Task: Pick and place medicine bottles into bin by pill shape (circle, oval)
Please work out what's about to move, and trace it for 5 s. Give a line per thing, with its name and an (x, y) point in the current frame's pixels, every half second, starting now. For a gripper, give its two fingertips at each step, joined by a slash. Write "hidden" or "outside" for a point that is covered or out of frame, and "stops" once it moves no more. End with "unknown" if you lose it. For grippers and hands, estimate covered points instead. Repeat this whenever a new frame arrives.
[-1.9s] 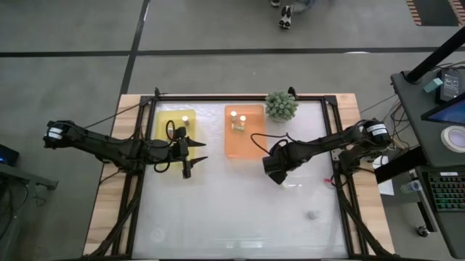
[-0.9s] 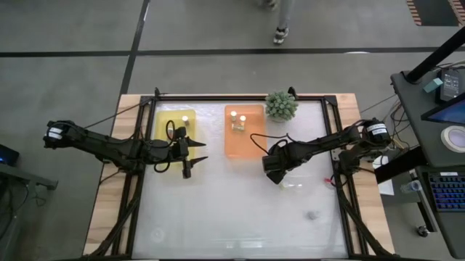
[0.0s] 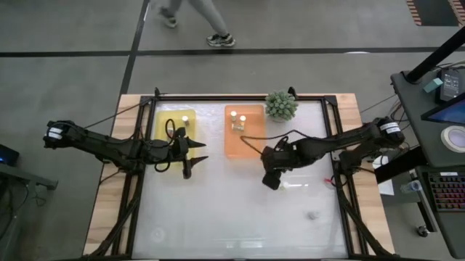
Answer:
small clear pill bottle: hidden (247, 181) (242, 175) (240, 173) (240, 174) (240, 174) (240, 174) (239, 173) hidden hidden hidden
robot's left gripper: (206, 145)/(208, 156) (215, 162)/(216, 172) (222, 170)/(222, 180) (223, 168)/(223, 178) (222, 167)/(224, 177) (222, 167)/(224, 177) (234, 169)/(236, 179) (237, 170)/(240, 179) (238, 172)/(239, 178) (225, 160)/(228, 166) (183, 141)/(188, 143)
robot's right gripper: (265, 172)/(267, 166) (248, 184)/(247, 177) (241, 177)/(239, 170) (239, 177)/(237, 170) (243, 178)/(240, 171) (240, 177)/(238, 169) (240, 177)/(237, 170) (240, 177)/(237, 169) (240, 177)/(236, 168) (251, 172)/(247, 158) (256, 163)/(254, 149)

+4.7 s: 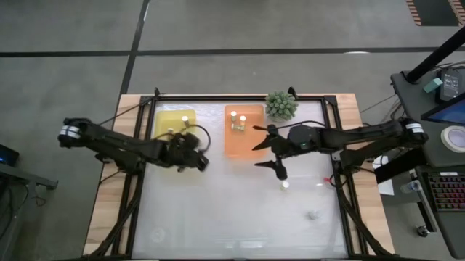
robot's left gripper: (204, 146)/(208, 150) (182, 140)/(187, 141) (179, 138)/(185, 140) (177, 137)/(183, 140) (179, 132)/(189, 136) (210, 137)/(216, 146) (211, 142)/(217, 152) (211, 143)/(217, 152) (212, 142)/(216, 153) (212, 142)/(215, 154) (210, 143)/(212, 155)
robot's right gripper: (254, 164)/(252, 150) (256, 163)/(254, 149) (256, 163)/(254, 149) (256, 163)/(254, 149) (256, 164)/(254, 150) (256, 163)/(254, 149) (254, 146)/(257, 136) (262, 175)/(261, 167) (273, 181)/(274, 176) (286, 179)/(290, 176) (277, 186)/(285, 179)

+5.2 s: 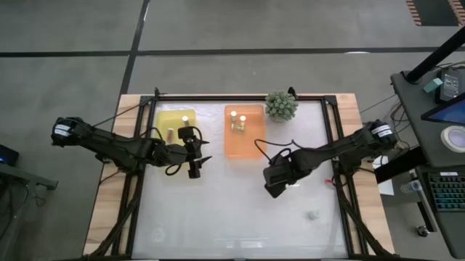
robot's left gripper: (209, 143)/(211, 155) (209, 143)/(211, 155) (209, 143)/(211, 155) (207, 143)/(209, 155) (200, 137)/(203, 149) (199, 131)/(203, 143) stops
robot's right gripper: (277, 187)/(284, 180) (278, 189)/(286, 182) (280, 191)/(286, 186) (281, 191)/(285, 187) (274, 179)/(277, 175) (262, 148)/(265, 144) (259, 127)/(262, 124) (250, 127)/(253, 123) stops

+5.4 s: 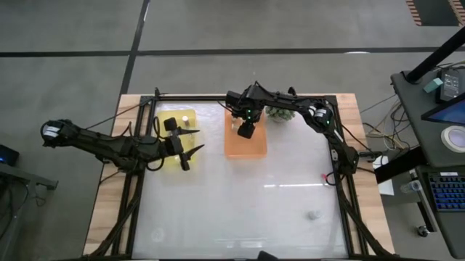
white medicine bottle: (313, 215) (313, 215) (313, 215) (313, 215) hidden hidden hidden hidden hidden (265, 202) (257, 190)
robot's right gripper: (248, 129)/(251, 122) (250, 126)/(254, 118) (251, 154)/(256, 145) (276, 188)/(284, 180) (298, 214)/(308, 207) (310, 220)/(323, 212) (310, 226)/(323, 218) (310, 227)/(321, 220) (313, 224)/(319, 221) (277, 217)/(281, 212) (254, 197)/(254, 190)

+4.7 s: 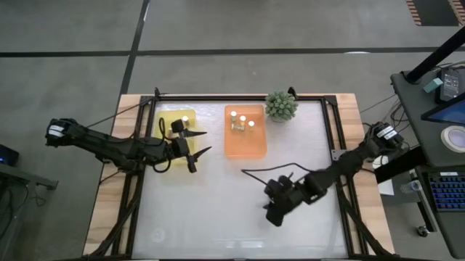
white medicine bottle: (265, 202) (252, 183) (242, 168) (240, 164) (241, 165) (242, 166) (242, 167) (241, 167) (241, 167) (241, 167) hidden
robot's left gripper: (207, 133)/(211, 145) (207, 133)/(211, 145) (211, 145)/(213, 157) (211, 147)/(213, 158) (218, 153)/(221, 165) (228, 160)/(231, 172) (238, 164)/(240, 176) (238, 162)/(241, 174) (238, 164)/(240, 172) (238, 165)/(239, 171) (218, 155)/(220, 161)
robot's right gripper: (264, 211)/(266, 205) (249, 187)/(249, 180) (240, 169)/(240, 162) (237, 166)/(237, 159) (242, 171)/(241, 164) (242, 171)/(241, 164) (242, 171)/(241, 164) (241, 170)/(240, 163) (241, 170)/(240, 163) (241, 171)/(240, 162) (255, 164)/(255, 151)

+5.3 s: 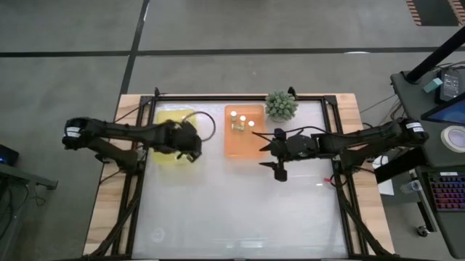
robot's left gripper: (189, 138)/(193, 143) (171, 133)/(177, 135) (170, 137)/(176, 139) (173, 136)/(180, 139) (174, 134)/(181, 139) (192, 139)/(196, 147) (201, 133)/(202, 143) (188, 123)/(190, 134) (180, 128)/(182, 139) (175, 129)/(177, 139) (177, 134)/(179, 144)
robot's right gripper: (259, 163)/(259, 151) (258, 163)/(258, 151) (258, 163)/(258, 151) (258, 164)/(258, 151) (258, 164)/(258, 151) (256, 163)/(255, 150) (254, 132)/(257, 121) (259, 115)/(262, 104) (269, 119)/(272, 108) (289, 128)/(291, 117) (299, 133)/(302, 121)

